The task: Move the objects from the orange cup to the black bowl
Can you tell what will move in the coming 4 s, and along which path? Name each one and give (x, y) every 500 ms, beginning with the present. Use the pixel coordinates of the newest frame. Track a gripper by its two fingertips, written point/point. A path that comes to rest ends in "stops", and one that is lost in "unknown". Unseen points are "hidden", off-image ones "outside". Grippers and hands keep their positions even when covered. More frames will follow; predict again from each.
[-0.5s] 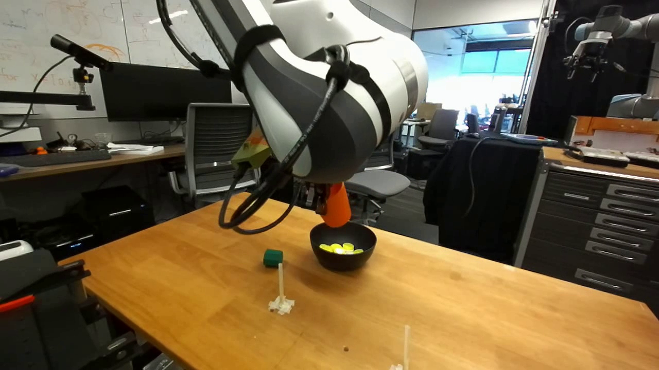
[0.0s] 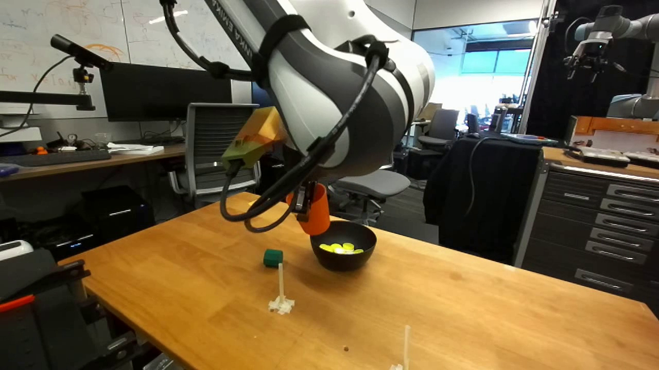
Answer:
orange cup: (312, 209) (312, 233) (311, 258) (310, 279) (306, 294) (302, 310) (302, 316) stops
gripper: (301, 221)/(302, 219) (296, 249)/(297, 246) (296, 277)/(296, 274) (309, 297)/(309, 294) (303, 327)/(304, 324) (291, 336)/(292, 332) (289, 346)/(292, 321) (294, 342)/(298, 293) (310, 280)/(307, 240)

